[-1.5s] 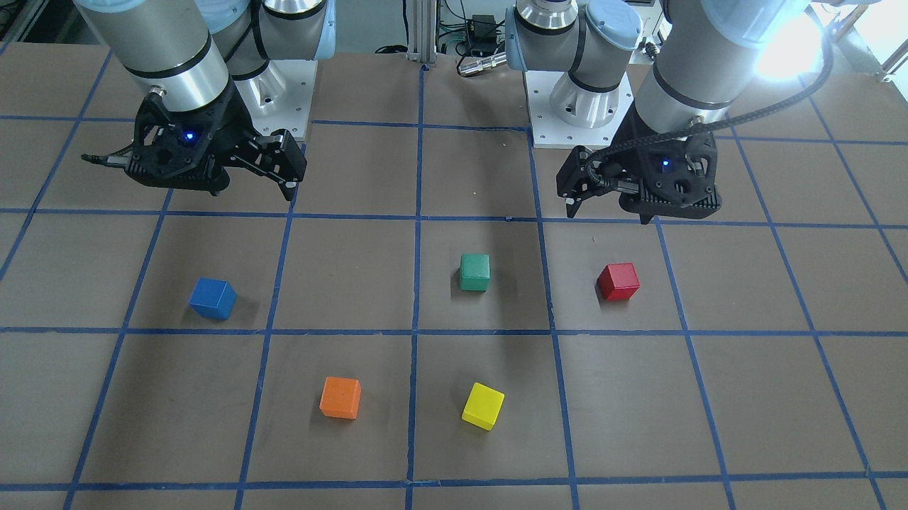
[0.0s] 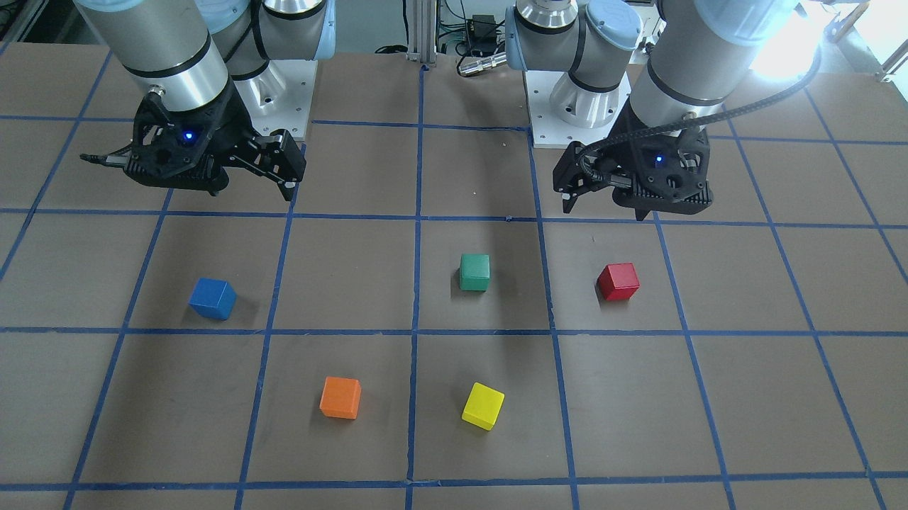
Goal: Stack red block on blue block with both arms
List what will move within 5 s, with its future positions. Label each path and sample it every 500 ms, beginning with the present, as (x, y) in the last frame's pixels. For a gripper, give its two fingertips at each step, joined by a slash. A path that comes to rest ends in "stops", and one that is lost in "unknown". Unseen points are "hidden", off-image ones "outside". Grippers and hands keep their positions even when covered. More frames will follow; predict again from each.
red block: (617, 282) (617, 282) (617, 282) (617, 282) (617, 282) (617, 282) (618, 283) (609, 286) (544, 286) (485, 284) (426, 282)
robot's left gripper: (634, 215)/(568, 208) (635, 210)/(569, 203) (633, 215)/(567, 207) (644, 230)/(582, 223) (669, 260)/(615, 256) (656, 270)/(608, 270) (641, 276)/(602, 279) (632, 284)/(604, 285) (568, 282)/(536, 282) (447, 281)/(416, 280) (395, 281)/(365, 280)

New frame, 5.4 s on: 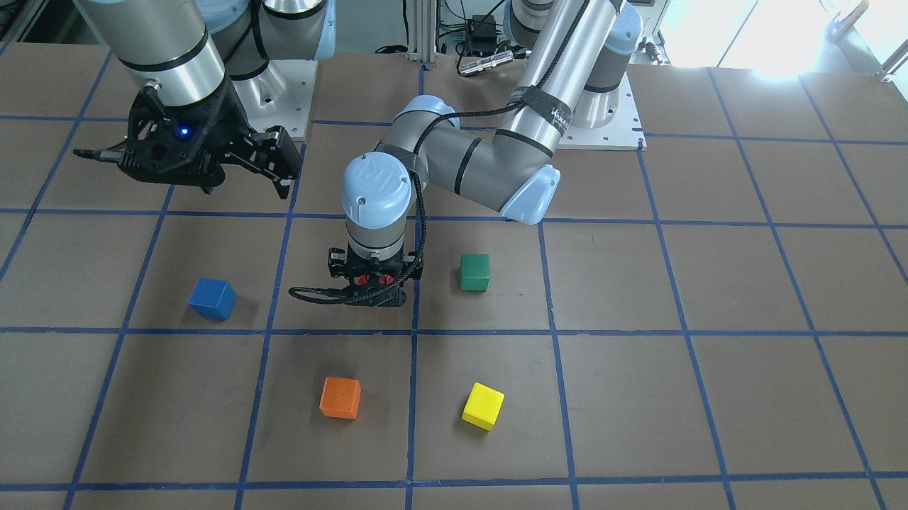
robot's left gripper: (397, 282)/(358, 281) (461, 321)/(401, 323) (692, 387)/(626, 400) (757, 368)/(689, 382) (777, 330)/(706, 342) (742, 238)/(669, 247) (639, 205)/(566, 202) (615, 200)/(546, 195) stops
robot's right gripper: (284, 192)/(216, 188) (284, 192)/(216, 188) (275, 195)/(207, 189) (274, 194)/(205, 187) (270, 193)/(200, 186) (276, 193)/(208, 185) (308, 223)/(245, 212) (361, 262)/(302, 251) (395, 280)/(344, 266) (399, 279)/(354, 263) (393, 277)/(360, 266)

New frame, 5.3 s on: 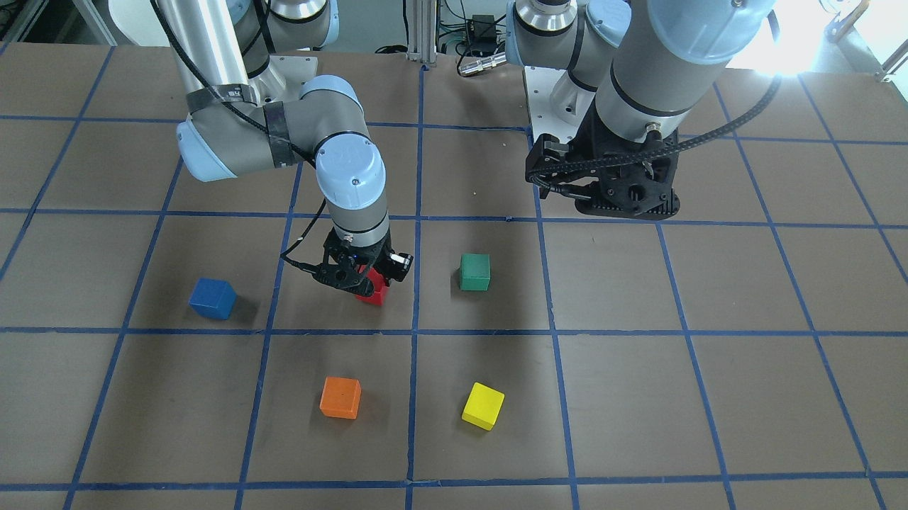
red block: (370, 286) (297, 278) (215, 276) (198, 276) (196, 275) (194, 280) (194, 285) (197, 286) stops
robot's right gripper: (386, 278)/(359, 270) (322, 271)/(291, 264) (226, 268)/(192, 262) (211, 268)/(178, 262) (214, 268)/(182, 263) (212, 269)/(180, 265) (212, 278)/(180, 273) (214, 278)/(183, 272) (216, 280)/(185, 275) stops

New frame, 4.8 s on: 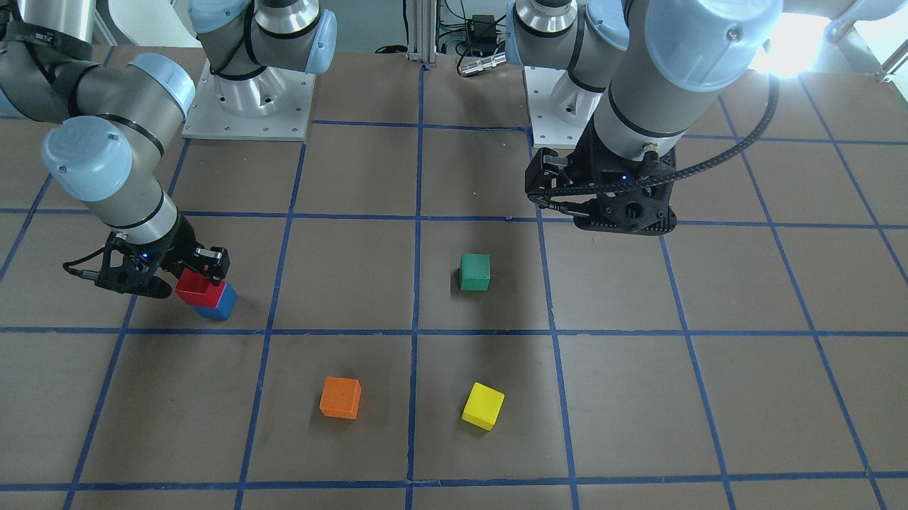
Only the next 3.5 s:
robot's left gripper: (613, 207)/(545, 202) (614, 207)/(546, 202) (613, 208)/(545, 203) (603, 205)/(535, 202) (587, 198)/(520, 196) (584, 202)/(518, 200) (619, 192)/(551, 192) (633, 190)/(565, 191)
robot's right gripper: (218, 280)/(187, 275) (227, 280)/(176, 272) (211, 276)/(153, 267) (249, 210)/(183, 209) (245, 195)/(175, 191) (245, 204)/(175, 199) stops

